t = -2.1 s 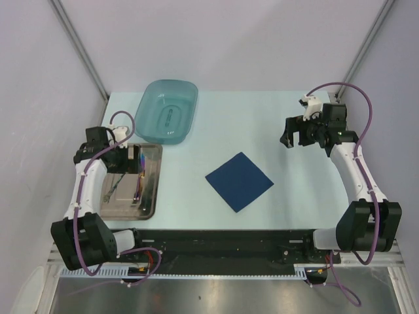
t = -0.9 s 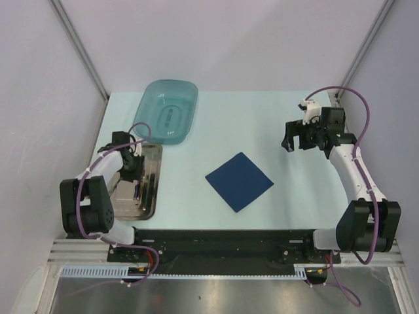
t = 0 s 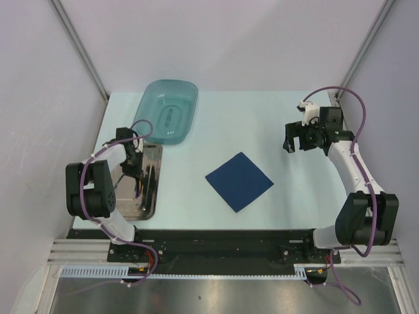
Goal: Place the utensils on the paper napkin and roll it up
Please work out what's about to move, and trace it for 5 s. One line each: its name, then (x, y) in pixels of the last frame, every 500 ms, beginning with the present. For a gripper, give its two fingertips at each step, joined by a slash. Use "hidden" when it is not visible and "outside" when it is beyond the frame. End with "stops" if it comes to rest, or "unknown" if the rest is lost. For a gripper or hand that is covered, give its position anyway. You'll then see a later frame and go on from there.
iridescent knife: (139, 178) (139, 178) (141, 177) (165, 177) (215, 166) (239, 170) (241, 171) stops
robot's left gripper: (137, 177)/(140, 177) (140, 177)/(140, 177) (142, 178)/(142, 178) (166, 179)/(166, 179) (214, 169)/(214, 169) (241, 170)/(241, 170) (241, 172)/(241, 172) (241, 173)/(241, 173) (242, 173)/(242, 173) (243, 173)/(243, 173) (241, 173)/(246, 173)
robot's right gripper: (284, 146)/(304, 142) (286, 148)/(305, 143) (286, 148)/(305, 143) (286, 149)/(306, 144) (289, 154)/(310, 149) (292, 155)/(313, 150) (293, 155)/(314, 150) (293, 156)/(315, 152) stops

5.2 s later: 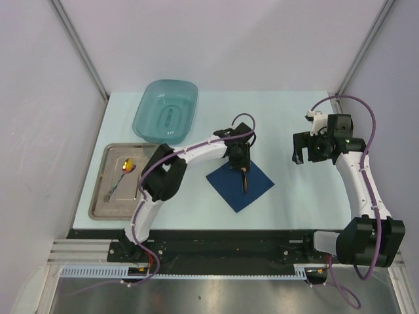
robot's left gripper: (241, 170)/(248, 170) (212, 137)/(226, 138) (148, 149)/(156, 148) (135, 162)/(143, 159) (135, 162)/(144, 160) (136, 159)/(144, 156) (136, 157)/(144, 154) (135, 157)/(144, 154) (133, 159)/(142, 155) (110, 167)/(120, 164) (110, 174)/(117, 176)
robot's right gripper: (294, 159)/(316, 155) (289, 156)/(310, 152) (256, 156)/(274, 149) (237, 144)/(243, 143) (229, 148)/(232, 148) (232, 149)/(235, 149) (232, 150)/(237, 149) (231, 150)/(239, 148) (232, 150)/(242, 148) (218, 143)/(236, 139) (219, 143)/(235, 138)

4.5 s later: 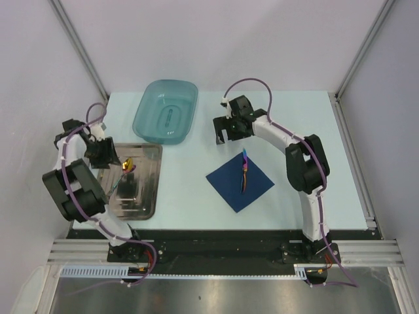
gold-bowled spoon: (120, 178) (120, 178) (121, 178) (122, 178) (158, 157) (201, 149) (231, 160) (238, 165) stops
robot's left gripper: (110, 167)/(120, 164) (110, 174)/(117, 176) (118, 178)/(123, 181) (123, 178)/(123, 178) (146, 161)/(146, 161) (200, 143)/(200, 143) (229, 161)/(229, 161) (239, 164)/(239, 164) (240, 165)/(240, 165) (239, 166)/(239, 166) (236, 165)/(239, 164)
robot's right gripper: (218, 143)/(236, 139) (219, 143)/(235, 138) (223, 142)/(239, 138) (226, 143)/(242, 138) (236, 138)/(253, 134) (270, 134)/(289, 133) (277, 150)/(296, 150) stops

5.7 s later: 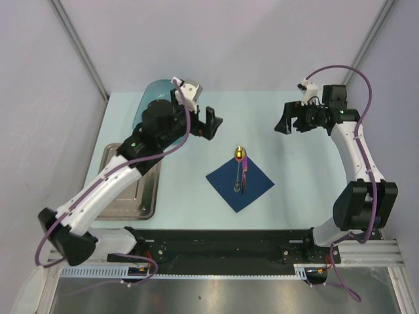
robot's left gripper: (200, 107)/(222, 119) (220, 190)/(220, 209) (235, 212)/(233, 221) (238, 212)/(236, 219) (237, 208)/(236, 209) (238, 205)/(238, 205) (240, 191)/(240, 191) (240, 184)/(240, 184) (238, 180)/(238, 181) (231, 173)/(233, 176) (243, 181)/(243, 181)
robot's right gripper: (276, 129)/(293, 125) (250, 156)/(256, 151) (249, 170)/(257, 169) (256, 171)/(267, 171) (259, 171)/(271, 172) (260, 175)/(272, 175) (263, 178)/(267, 179) (255, 186)/(255, 186) (248, 191)/(248, 191) stops

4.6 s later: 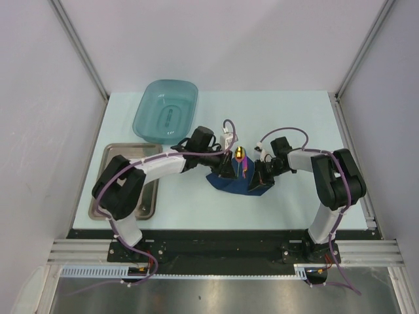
robot's left gripper: (236, 176)/(237, 177) (245, 181)/(245, 181) (245, 184)/(245, 184) (245, 184)/(245, 184) (245, 184)/(245, 184) (245, 183)/(245, 183) (245, 183)/(245, 183) (245, 183)/(245, 183) (245, 182)/(245, 182) stops
robot's right gripper: (248, 189)/(248, 189) (248, 189)/(248, 189) (249, 188)/(249, 188) (255, 178)/(262, 181) (264, 180)/(275, 184) (252, 179)/(257, 184) (252, 169)/(258, 180) (249, 171)/(254, 182) (249, 177)/(256, 189) (250, 174)/(253, 177) (244, 178)/(244, 178)

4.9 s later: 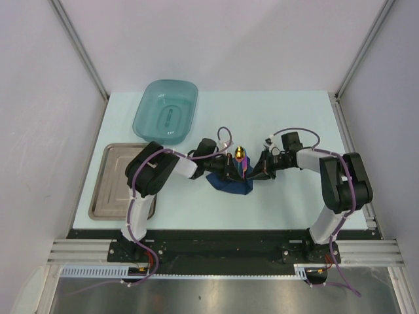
robot's left gripper: (243, 180)/(243, 180) (236, 179)/(238, 178) (225, 181)/(228, 179) (223, 184)/(225, 183) (221, 180)/(224, 179) (221, 170)/(226, 168) (223, 171)/(229, 168) (225, 174)/(231, 170) (224, 175)/(232, 170) (229, 174)/(232, 172) (228, 177)/(228, 177)
robot's right gripper: (247, 178)/(247, 178) (239, 178)/(239, 178) (235, 177)/(235, 177) (232, 178)/(232, 178) (231, 180)/(233, 181) (226, 176)/(233, 181) (226, 176)/(233, 181) (227, 177)/(233, 181) (227, 177)/(234, 182) (227, 177)/(234, 182) (229, 172)/(236, 177)

